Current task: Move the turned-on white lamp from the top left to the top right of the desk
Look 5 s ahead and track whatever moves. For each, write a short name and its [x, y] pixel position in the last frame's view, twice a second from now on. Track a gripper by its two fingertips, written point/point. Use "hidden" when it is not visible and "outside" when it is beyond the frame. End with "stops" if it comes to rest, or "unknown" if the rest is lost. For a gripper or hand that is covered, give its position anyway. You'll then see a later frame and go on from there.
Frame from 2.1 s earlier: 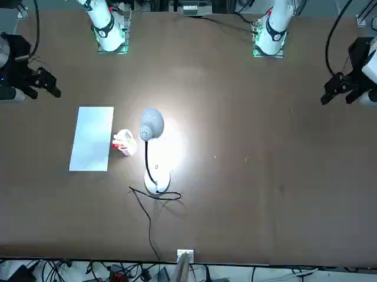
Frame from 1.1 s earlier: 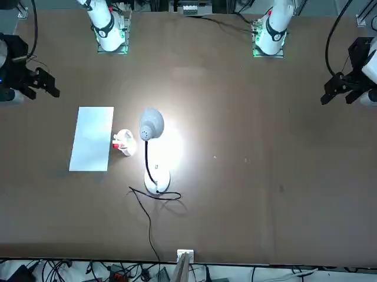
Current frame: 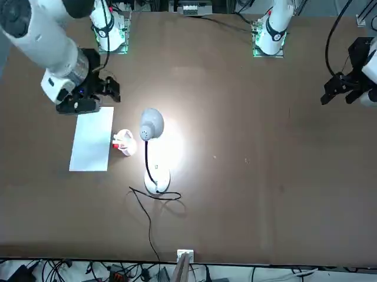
white gooseneck desk lamp: [154, 151] [154, 151] [154, 151] [154, 151] [154, 151] [151, 149] [146, 146] [141, 143] [116, 152] [61, 161] [29, 161]
left gripper: [118, 101]/[98, 105] [149, 105]/[128, 106] [153, 126]/[133, 126] [155, 131]/[135, 131] [156, 136]/[137, 136] [154, 139]/[134, 138] [146, 140]/[127, 138] [139, 142]/[120, 139] [108, 154]/[92, 145] [41, 168]/[29, 152] [8, 169]/[3, 151]

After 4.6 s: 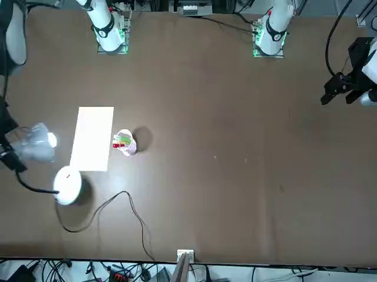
white gooseneck desk lamp: [46, 163] [24, 160] [31, 160] [33, 162] [34, 164] [35, 165] stops
left gripper: [24, 170]/[13, 153] [2, 169]/[0, 150] [4, 169]/[1, 149] [5, 170]/[2, 150] [7, 171]/[4, 151] [10, 172]/[7, 152] [12, 172]/[9, 152] [13, 172]/[10, 152] [16, 172]/[13, 152] [22, 172]/[18, 152] [22, 172]/[18, 152]

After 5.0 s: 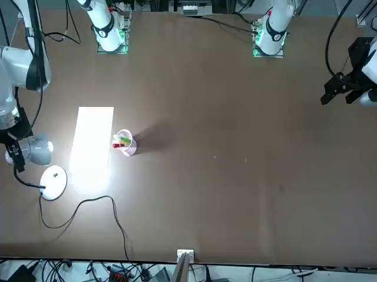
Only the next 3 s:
left gripper: [22, 172]/[18, 152] [25, 173]/[21, 147] [19, 174]/[14, 147] [14, 176]/[9, 147] outside [15, 126]/[4, 117] [40, 91]/[21, 89]

